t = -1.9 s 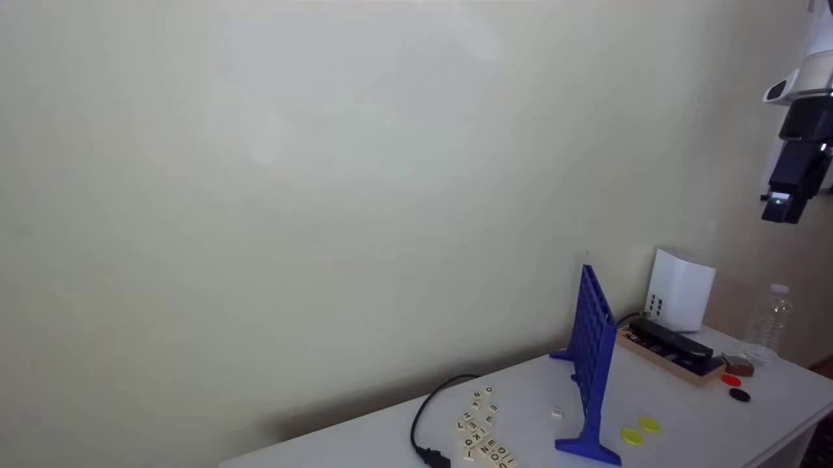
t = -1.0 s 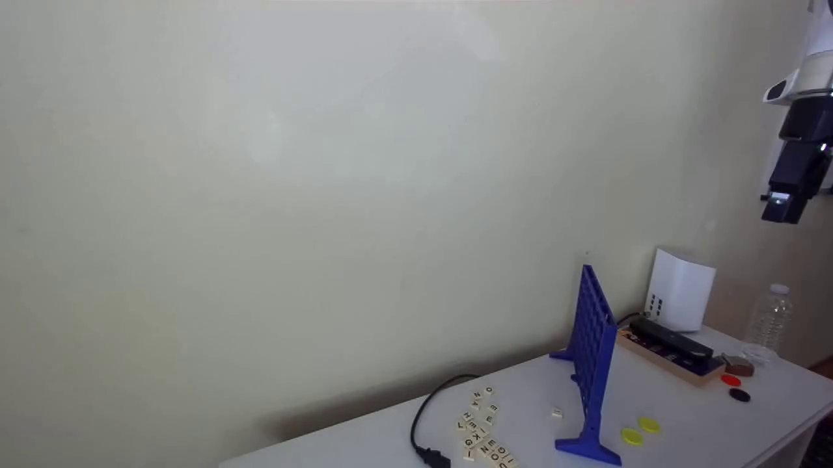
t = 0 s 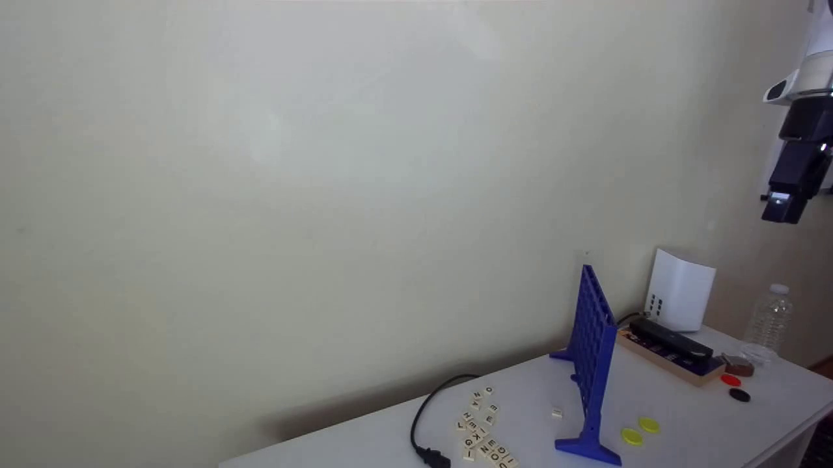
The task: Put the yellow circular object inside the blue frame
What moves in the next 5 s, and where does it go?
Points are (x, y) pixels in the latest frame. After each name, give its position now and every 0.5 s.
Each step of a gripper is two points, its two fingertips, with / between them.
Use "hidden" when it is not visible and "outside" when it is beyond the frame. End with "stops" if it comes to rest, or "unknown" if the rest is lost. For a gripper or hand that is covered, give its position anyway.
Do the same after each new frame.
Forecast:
gripper: (788, 221)/(773, 220) (787, 222)/(770, 221) (774, 255)/(749, 256) (767, 304)/(737, 303) (749, 335)/(713, 332) (747, 340)/(709, 336) (740, 378)/(696, 373) (723, 402)/(677, 393) (698, 407)/(653, 397) (682, 410)/(637, 402) (669, 421)/(637, 416)

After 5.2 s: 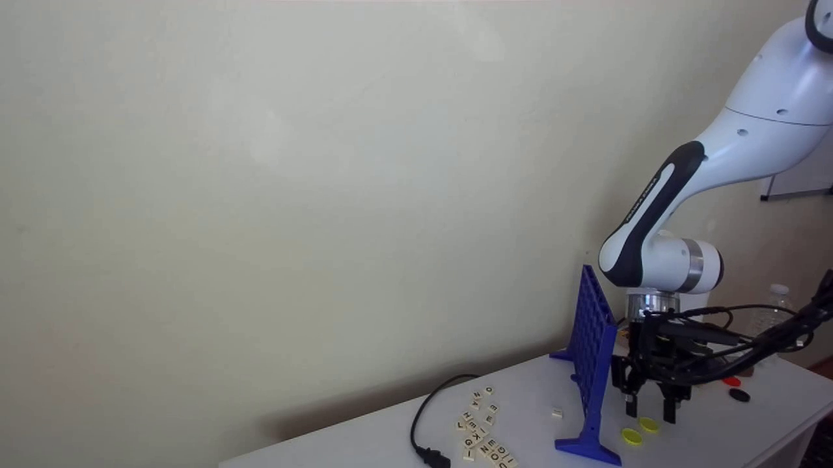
gripper: (669, 421)/(634, 416) (663, 422)/(637, 418) (665, 420)/(636, 417) (670, 421)/(637, 419) (665, 422)/(638, 421) (676, 418)/(631, 418) (678, 420)/(635, 420) (680, 423)/(641, 424) (675, 428)/(652, 428) (681, 426)/(650, 427) (687, 423)/(645, 424)

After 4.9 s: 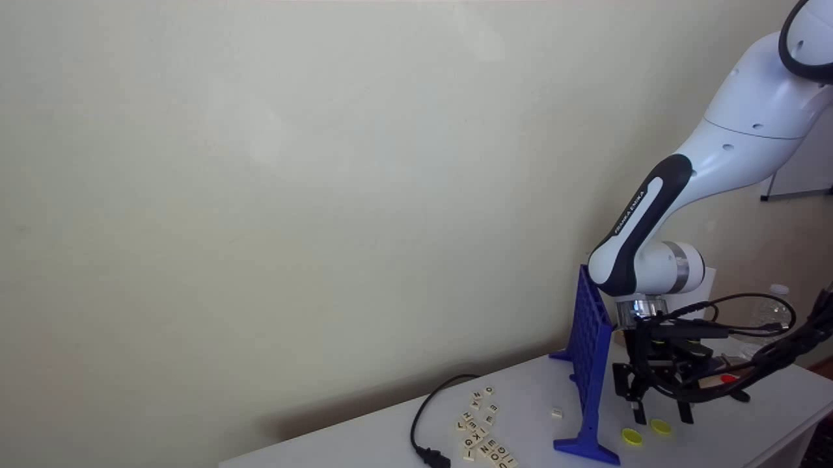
yellow disc: (661, 428) (663, 428) (664, 428) (665, 428) (664, 427) (663, 426) (668, 425) (677, 417) (679, 399) (678, 380) (680, 359)
gripper: (687, 422)/(644, 423) (687, 424)/(648, 425) (682, 427)/(655, 428) (686, 425)/(654, 426) (685, 421)/(648, 423) (671, 423)/(654, 424) (674, 423)/(657, 424) (692, 416)/(675, 416) (690, 399)/(675, 400) (681, 373)/(670, 376) (682, 355)/(676, 360)

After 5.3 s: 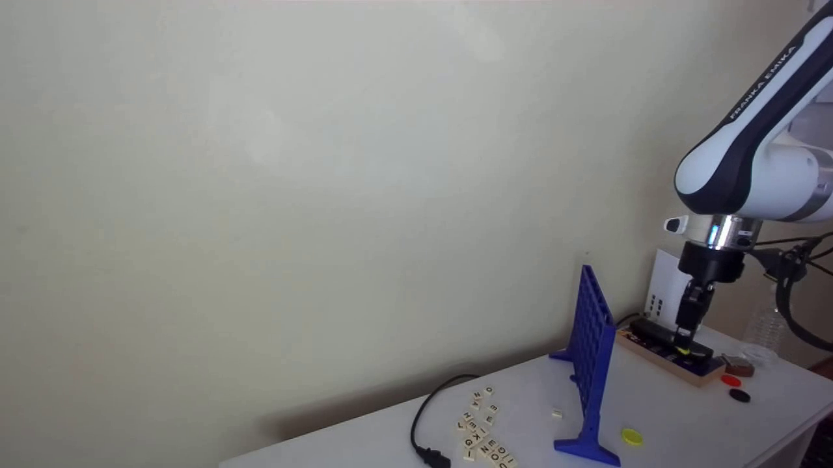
yellow disc: (682, 348) (666, 317) (648, 302) (639, 286) (631, 276) (627, 273) (626, 273) (622, 271) (616, 274) (610, 274) (603, 274)
gripper: (683, 340)/(680, 345) (666, 311)/(666, 317) (647, 295)/(649, 301) (636, 283)/(638, 288) (629, 274)/(633, 279) (624, 271)/(628, 275) (624, 271)/(628, 275) (620, 268)/(624, 273) (615, 271)/(620, 277) (609, 272)/(614, 277) (604, 273)/(609, 279)

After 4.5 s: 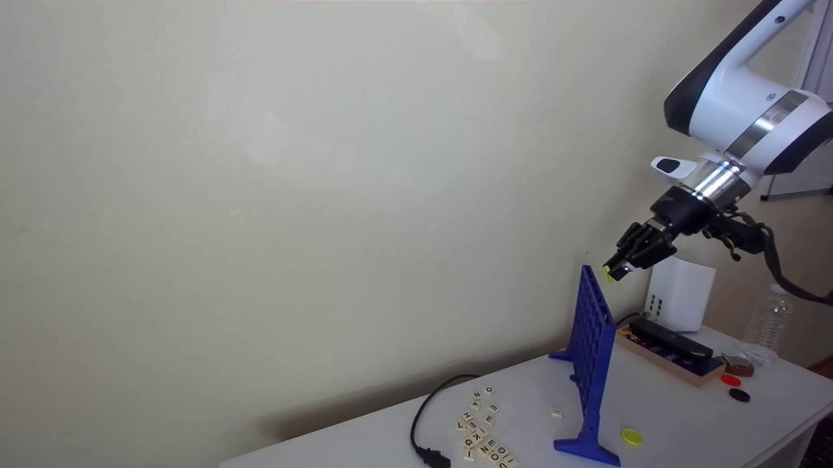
gripper: (609, 271)/(614, 277) (604, 273)/(609, 279) (599, 270)/(603, 275) (599, 271)/(603, 276) (599, 273)/(603, 278) (596, 272)/(600, 277) stops

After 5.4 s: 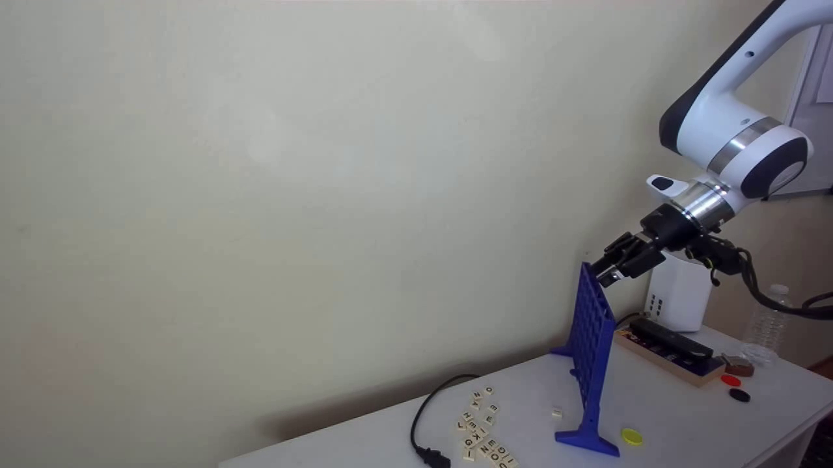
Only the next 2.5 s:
gripper: (594, 274)/(602, 284) (595, 271)/(606, 284) (594, 267)/(606, 278) (611, 253)/(619, 260) (652, 266)/(655, 273) (692, 276)/(700, 287)

